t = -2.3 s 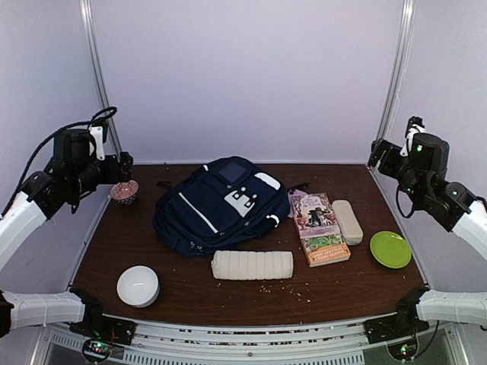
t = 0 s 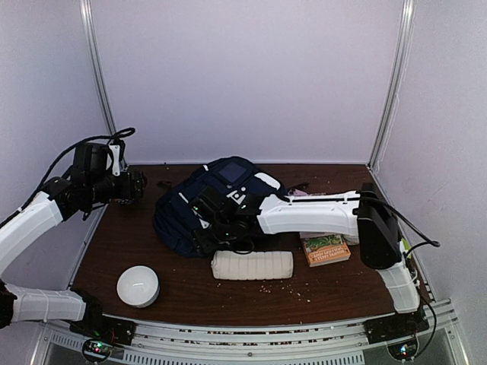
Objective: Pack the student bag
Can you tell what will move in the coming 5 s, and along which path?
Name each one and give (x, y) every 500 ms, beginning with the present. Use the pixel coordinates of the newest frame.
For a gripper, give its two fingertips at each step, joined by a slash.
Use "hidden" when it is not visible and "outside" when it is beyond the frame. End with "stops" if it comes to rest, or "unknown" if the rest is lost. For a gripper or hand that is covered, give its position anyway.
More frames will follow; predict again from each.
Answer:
navy blue backpack: (221, 207) (221, 207) (221, 207) (229, 202) (254, 203) (269, 206) stops
left gripper: (145, 179)/(142, 195) (146, 180)/(143, 197) (146, 181)/(144, 197) (147, 182)/(144, 198) (147, 182)/(144, 198) (148, 182)/(145, 198) (149, 180)/(145, 196) (153, 180)/(149, 196) (159, 183)/(155, 199) (166, 186)/(162, 202) (173, 189)/(168, 204)
right gripper: (194, 243)/(202, 253) (270, 183)/(278, 194) (279, 200)/(287, 210) (288, 187)/(292, 194) (310, 185)/(312, 190) (303, 180)/(305, 192) (260, 218)/(267, 231) (240, 239)/(250, 251) (241, 237)/(250, 249) (242, 235)/(250, 246) (243, 233)/(251, 244)

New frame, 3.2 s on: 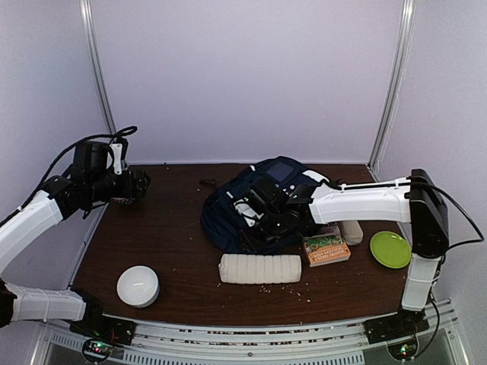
left gripper: (149, 179)/(145, 195) (156, 182)/(152, 197) (162, 184)/(158, 200) (169, 187)/(165, 203) (175, 190)/(171, 206) (182, 193)/(177, 208) (189, 196)/(184, 211) (195, 199)/(190, 214) (202, 202)/(197, 216) (208, 205)/(203, 219) (215, 207)/(210, 222)
right gripper: (240, 240)/(250, 252) (241, 238)/(250, 250) (241, 236)/(250, 248) (242, 234)/(250, 245) (243, 232)/(251, 243) (244, 230)/(251, 240) (245, 228)/(251, 238) (246, 226)/(251, 235) (246, 224)/(252, 233) (247, 222)/(252, 230) (248, 220)/(252, 228)

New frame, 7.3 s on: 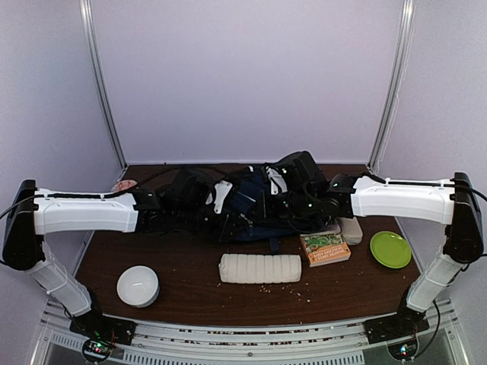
navy blue backpack: (272, 202) (272, 202) (272, 202) (272, 202) (272, 202) (272, 202) (272, 202) (272, 204) (271, 207) (269, 212) (266, 219)
cream quilted pencil case: (260, 268) (260, 268) (260, 268) (260, 268) (260, 268) (260, 268) (260, 268) (260, 268) (260, 268) (264, 271) (276, 279)
left gripper: (245, 221)/(239, 234) (243, 218)/(237, 230) (246, 221)/(240, 232) (247, 221)/(241, 230) (247, 221)/(243, 229) (247, 221)/(245, 227) (247, 222)/(246, 226) (242, 224)/(241, 227) (234, 226)/(232, 230) (223, 230)/(221, 234) (208, 237)/(206, 240)
right gripper: (252, 211)/(253, 217) (252, 211)/(253, 217) (252, 211)/(253, 217) (252, 211)/(253, 217) (252, 211)/(253, 217) (252, 211)/(253, 217) (252, 211)/(253, 217) (252, 216)/(254, 221) (253, 223)/(255, 228) (258, 234)/(261, 239) (271, 246)/(274, 251)

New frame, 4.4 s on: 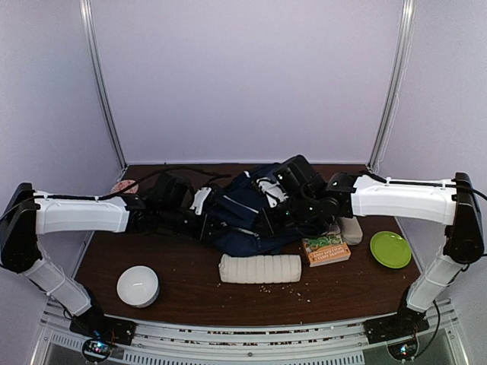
navy blue backpack: (270, 209) (266, 218) (266, 220) (266, 221) (266, 223) (267, 224) (270, 224) (272, 227) (274, 229) stops
cream quilted pencil case: (260, 268) (274, 278) (274, 280) (274, 281) (274, 282) (275, 283) (279, 284) (286, 286) (293, 289) (297, 290) (297, 290)
left gripper: (228, 228)/(226, 232) (210, 235)/(208, 239) (205, 237)/(203, 241) (204, 236)/(202, 240) (204, 236)/(202, 240) (208, 236)/(205, 239) (214, 235)/(212, 238) (215, 236)/(213, 239) (216, 237)/(214, 240) (216, 233)/(210, 239) (215, 225)/(205, 233)
right gripper: (253, 229)/(256, 233) (271, 248)/(274, 252) (249, 211)/(252, 220) (228, 219)/(234, 228) (220, 235)/(225, 242) (230, 236)/(233, 240) (246, 234)/(249, 238) (260, 239)/(263, 244) (274, 245)/(277, 250) (280, 245)/(283, 251) (277, 235)/(283, 246)

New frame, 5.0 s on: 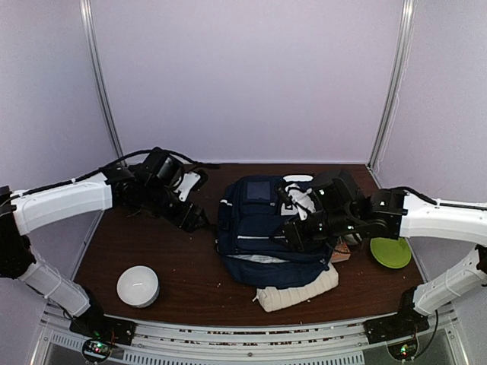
navy blue backpack: (276, 230) (276, 230) (274, 229) (271, 228) (267, 226) (257, 219) (254, 218) (253, 216) (252, 216) (251, 216) (249, 219)
cream quilted pencil case: (297, 290) (297, 290) (293, 289) (289, 287) (284, 286) (280, 289) stops
left gripper: (212, 224)/(203, 231) (255, 239)/(240, 253) (266, 242)/(254, 254) (271, 244)/(261, 252) (274, 244)/(267, 250) (257, 227)/(252, 231) (254, 225)/(250, 229) (253, 222)/(248, 226) (252, 221)/(247, 225) (250, 220)/(246, 223) (245, 223)/(241, 227)
right gripper: (274, 236)/(280, 247) (319, 211)/(321, 223) (321, 216)/(323, 228) (322, 216)/(324, 228) (321, 218)/(323, 229) (299, 233)/(304, 243) (286, 236)/(290, 246) (280, 236)/(283, 245) (278, 236)/(281, 242) (280, 236)/(282, 241) (289, 237)/(290, 242)

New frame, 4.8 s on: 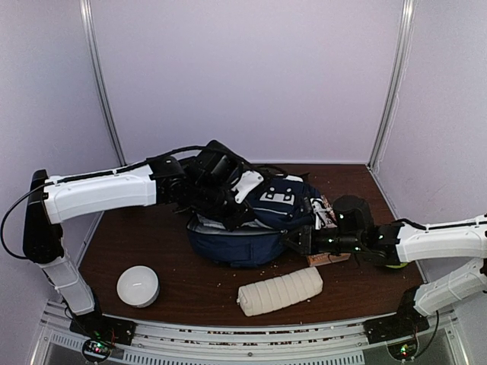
navy blue backpack: (250, 217) (248, 222) (247, 225) (244, 226) (223, 228) (209, 223) (207, 208) (210, 218) stops
left gripper: (250, 221)/(245, 224) (241, 226)/(236, 230) (238, 228)/(233, 232) (237, 231)/(232, 235) (232, 227)/(228, 231) (228, 205)/(224, 209) (226, 172)/(222, 176) (234, 196)/(229, 200) (231, 207)/(227, 211) (228, 210)/(224, 214) (227, 211)/(223, 215)
right gripper: (282, 236)/(284, 241) (296, 238)/(298, 243) (306, 217)/(309, 226) (302, 207)/(305, 215) (268, 191)/(270, 197) (261, 154)/(269, 162) (306, 181)/(311, 192) (326, 223)/(336, 237) (327, 225)/(335, 243) (329, 228)/(334, 244) (334, 233)/(338, 245)

